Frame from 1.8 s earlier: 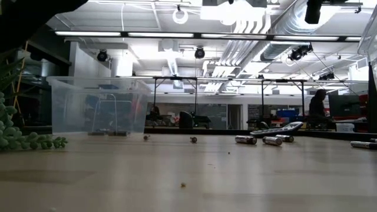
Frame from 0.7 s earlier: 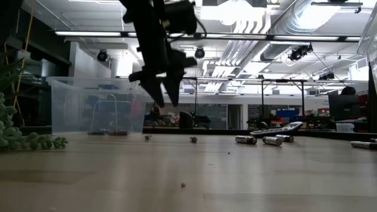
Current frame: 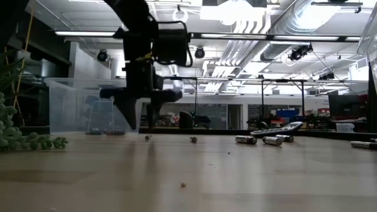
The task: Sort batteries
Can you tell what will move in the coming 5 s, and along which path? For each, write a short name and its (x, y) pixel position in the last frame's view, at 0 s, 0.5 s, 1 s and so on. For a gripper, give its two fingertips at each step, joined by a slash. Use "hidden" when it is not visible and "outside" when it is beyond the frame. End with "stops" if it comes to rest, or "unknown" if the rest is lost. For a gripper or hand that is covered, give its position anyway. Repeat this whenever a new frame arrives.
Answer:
small battery: (148, 137) (161, 117) (174, 97) (220, 43) hidden hidden hidden hidden hidden hidden hidden
small battery: (193, 140) (193, 140) (193, 140) (193, 140) (194, 140) (194, 140) (186, 139) (176, 139) (166, 139) (146, 139) (140, 139)
robot's left gripper: (136, 128)/(152, 130) (140, 141)/(156, 141) (147, 141)/(148, 141) (223, 34)/(223, 33) outside outside (238, 85)/(245, 76) (188, 136)/(200, 133) (181, 141)/(193, 140) (144, 123)/(155, 125) (128, 149)/(142, 149)

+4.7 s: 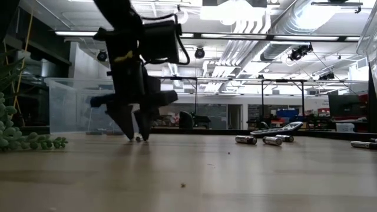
small battery: (138, 139) (141, 139) (207, 74) (260, 22) hidden hidden hidden hidden hidden hidden hidden
silver and black battery: (246, 140) (246, 140) (246, 140) (246, 140) (246, 140) (246, 140) (246, 140) (246, 140) (247, 103) (248, 61) hidden
robot's left gripper: (133, 138)/(146, 139) (133, 151)/(137, 151) (209, 56)/(209, 56) outside outside (255, 37)/(259, 23) (172, 16)/(175, 1) (152, 6)/outside (152, 7)/outside (151, 10)/outside (151, 11)/outside
robot's right gripper: outside outside outside outside outside outside (241, 78)/(250, 85) (242, 139)/(249, 138) (240, 130)/(241, 130) (310, 15)/(311, 17) outside

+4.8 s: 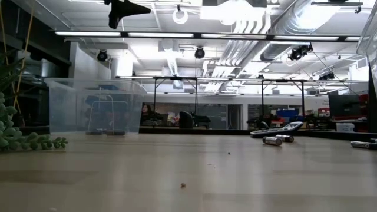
clear plastic bin: (372, 50) (372, 50) (372, 50) (372, 50) (372, 50) (372, 50) (372, 50) (341, 74) (285, 84) (226, 91) (191, 94)
silver and black battery: (272, 141) (272, 141) (272, 141) (272, 141) (273, 93) hidden hidden hidden hidden hidden (249, 143)
robot's right gripper: outside outside (263, 86)/(276, 90) (261, 145)/(276, 146) (261, 116)/(263, 117) outside outside (328, 94)/(338, 100) (221, 93)/(229, 100) (199, 63)/(205, 72) (282, 41)/(286, 44)

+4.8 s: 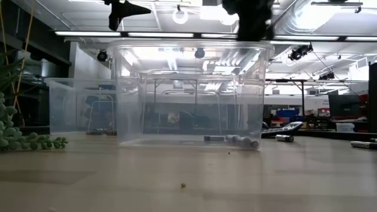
silver and black battery: (285, 138) (285, 138) (285, 138) (285, 138) (285, 137) (289, 127) (279, 104) (223, 59) (208, 140) stops
silver and black battery: (365, 145) (365, 145) (363, 144) (361, 139) (376, 142) stops
robot's left gripper: (152, 11)/outside (151, 12)/outside (151, 12)/outside (151, 12)/outside (151, 12)/outside (151, 13)/outside (151, 13)/outside (151, 13)/outside (150, 16)/(154, 2) stops
robot's right gripper: (239, 50)/(243, 55) (352, 86)/(361, 87) (345, 138)/(358, 140) (344, 134)/(355, 133) (283, 134)/(293, 135) (278, 146)/(287, 145) (276, 100)/(277, 100) (218, 43)/(221, 49) (258, 46)/(265, 58) (358, 103)/(355, 99) (376, 134)/(373, 130)

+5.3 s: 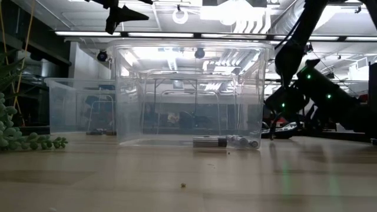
silver and black battery: (376, 142) (376, 142) (332, 100) (246, 37) (198, 98) (170, 140) (153, 138) (144, 138) (139, 138) (136, 138) (136, 138)
silver and black battery: (375, 141) (375, 141) (375, 141) (375, 141) (375, 141) (375, 141) (375, 141) (375, 141) (370, 140) (368, 140) (367, 140)
robot's left gripper: (149, 18)/(153, 4) (149, 18)/(153, 5) (149, 18)/(153, 5) (149, 18)/(153, 5) (149, 18)/(153, 5) (149, 18)/(153, 5) (150, 16)/(153, 2) (150, 16)/(153, 2) (149, 19)/(153, 6) (148, 23)/(152, 11) (148, 25)/(152, 14)
robot's right gripper: outside outside (341, 112)/(341, 112) (236, 16)/(236, 17) (225, 39)/(231, 51) (312, 91)/(320, 88) (361, 137)/(373, 132) (366, 147)/outside (364, 144)/outside (323, 139)/(334, 141) (342, 127)/(356, 127)

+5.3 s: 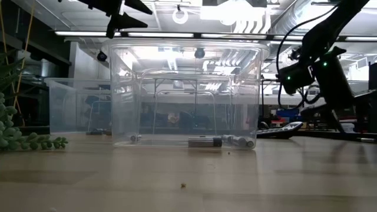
robot's right gripper: (348, 137)/(363, 135) (344, 141)/(357, 137) (349, 144)/(362, 141) (365, 145)/outside (363, 141)/outside outside (371, 131)/outside outside outside (373, 147)/outside outside

